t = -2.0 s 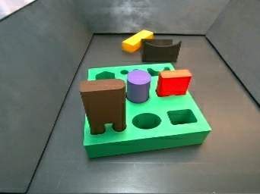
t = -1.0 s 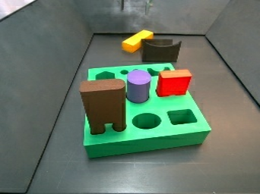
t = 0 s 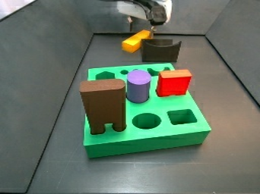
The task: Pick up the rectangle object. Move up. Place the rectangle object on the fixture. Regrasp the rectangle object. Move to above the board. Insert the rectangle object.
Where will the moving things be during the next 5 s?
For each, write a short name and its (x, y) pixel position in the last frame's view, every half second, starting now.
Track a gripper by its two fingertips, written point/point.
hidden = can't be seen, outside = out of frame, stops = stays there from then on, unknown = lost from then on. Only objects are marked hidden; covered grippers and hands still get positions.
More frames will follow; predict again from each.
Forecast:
yellow rectangular block: (138, 41) (138, 41) (137, 41) (136, 41) (136, 37) (137, 26) (137, 11) (137, 2) (149, 8) (157, 6) (162, 2)
gripper: (151, 37)/(133, 32) (154, 43)/(137, 37) (149, 41)/(141, 38) (148, 41)/(141, 39) (148, 36)/(141, 33) (150, 25)/(142, 23) (152, 11)/(143, 9) outside (160, 8)/(149, 7) (167, 18)/(154, 17) (169, 3)/(157, 4)

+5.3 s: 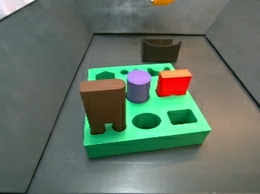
yellow rectangular block: (165, 0) (165, 0) (164, 20) (163, 27) (163, 33) (162, 39) stops
gripper: (169, 3)/(157, 3) (168, 10)/(156, 10) (165, 33)/(154, 32) (165, 48)/(155, 48) (171, 49)/(149, 48) (175, 34)/(151, 33) (179, 18)/(154, 17) outside outside outside outside

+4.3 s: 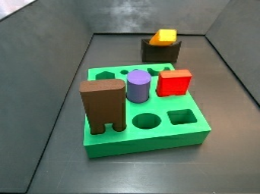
yellow rectangular block: (162, 39) (162, 39) (162, 39) (162, 39) (162, 39) (162, 39) (162, 39) (161, 36) (157, 21) (155, 6) hidden
gripper: outside outside outside outside outside (183, 8)/(154, 8) (179, 30)/(153, 31) (170, 40)/(159, 41) (166, 24)/(154, 24) (164, 2)/(150, 3) outside

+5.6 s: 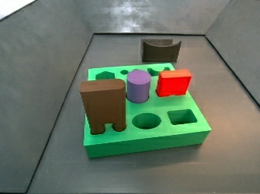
yellow rectangular block: hidden (126, 0) (124, 0) (125, 0) (136, 6) (154, 17) (172, 27) (191, 37) (210, 47) (203, 65) (196, 83)
gripper: outside outside outside outside outside outside outside outside (230, 23)/(201, 26) (222, 50)/(196, 54) (208, 66)/(185, 70)

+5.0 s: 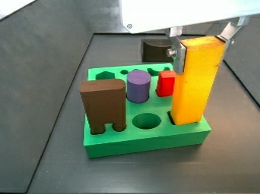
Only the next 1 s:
yellow rectangular block: (196, 83) (185, 84) (179, 85)
green board with shaped holes: (142, 107) (137, 106) (134, 105)
brown two-legged block: (104, 105) (98, 103) (94, 101)
purple cylinder: (139, 86) (134, 85) (131, 85)
red block: (174, 83) (170, 83) (167, 82)
gripper: (208, 66)/(185, 70) (208, 65)/(186, 69) (176, 82)/(155, 85)

